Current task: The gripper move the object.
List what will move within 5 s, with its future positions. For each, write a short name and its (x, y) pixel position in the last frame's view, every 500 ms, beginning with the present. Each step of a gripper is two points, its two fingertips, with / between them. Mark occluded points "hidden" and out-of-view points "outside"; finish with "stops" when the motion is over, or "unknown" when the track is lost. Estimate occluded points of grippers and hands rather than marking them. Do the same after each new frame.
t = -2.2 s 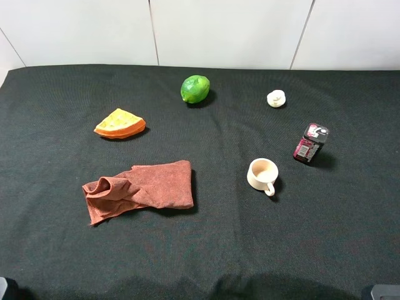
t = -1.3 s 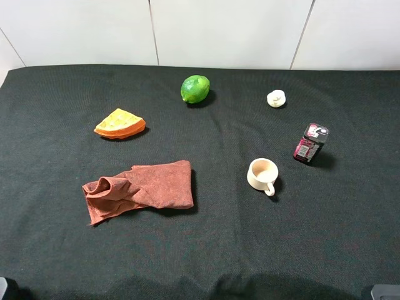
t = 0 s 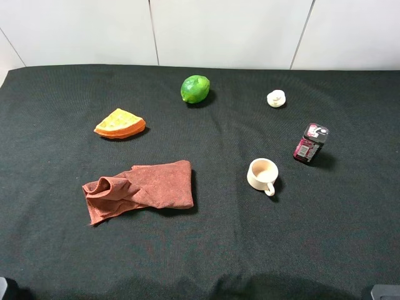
black robot gripper: outside outside outside outside (45, 142)/(32, 106) (86, 158)/(84, 127) (118, 179)/(116, 148) (138, 196)/(135, 165) (143, 204)/(139, 172) (147, 211)/(142, 178) (150, 211)/(145, 181)

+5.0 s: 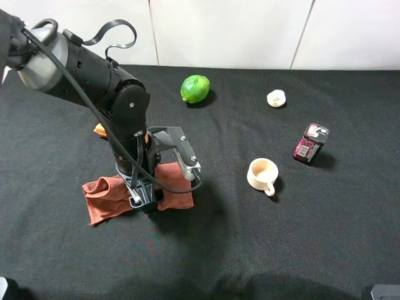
reddish-brown cloth: (139, 190) (139, 190) (139, 190) (139, 190) (139, 190) (139, 190) (138, 189) (137, 189) (137, 188) (138, 183) (139, 168)
black robot gripper: (150, 211)/(145, 181) (150, 212)/(146, 182) (150, 211)/(146, 181) (150, 211)/(146, 181) (151, 210)/(146, 180) (151, 208)/(146, 181) (150, 204)/(146, 184) (149, 198)/(146, 189) (148, 196)/(146, 191) (148, 184)/(146, 179) (152, 160)/(149, 156)

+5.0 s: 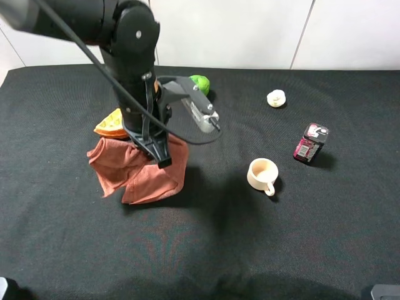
reddish-brown cloth: (139, 168) (145, 128) (139, 106) (114, 87) (100, 77) (86, 59) (68, 47) (48, 44) (42, 42) (40, 44) (35, 58)
black robot gripper: (152, 160)/(149, 156) (159, 119)/(155, 116) (148, 96)/(144, 93) (128, 75)/(124, 72) (114, 65)/(110, 63) (99, 47)/(95, 46) (81, 34)/(76, 32) (59, 31)/(54, 29) (50, 29)/(46, 27) (49, 29)/(44, 27) (44, 45)/(39, 43)

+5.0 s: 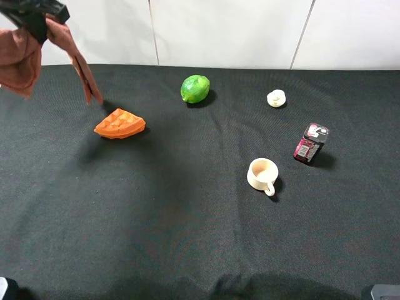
reddish-brown cloth: (36, 56) (34, 76) (43, 97) (53, 112) (61, 121) (65, 126) (67, 129) stops
black robot gripper: (44, 44)/(39, 42) (43, 64)/(38, 62) (49, 85)/(45, 84) (57, 103)/(53, 101) (65, 116)/(61, 114) (70, 124)/(66, 122) (74, 130)/(69, 128) (74, 130)/(70, 128) stops

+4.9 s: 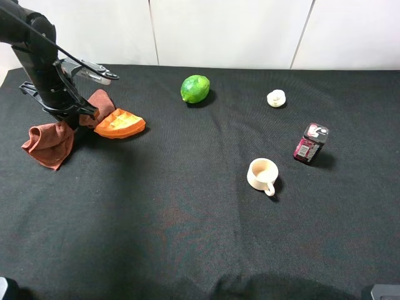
black robot gripper: (76, 129)/(72, 127) (77, 135)/(73, 133) (78, 135)/(73, 133) (81, 136)/(69, 131) (83, 137)/(63, 130) (86, 138)/(57, 129) (89, 139)/(51, 127) (89, 138)/(51, 127) (77, 118)/(34, 104) outside outside

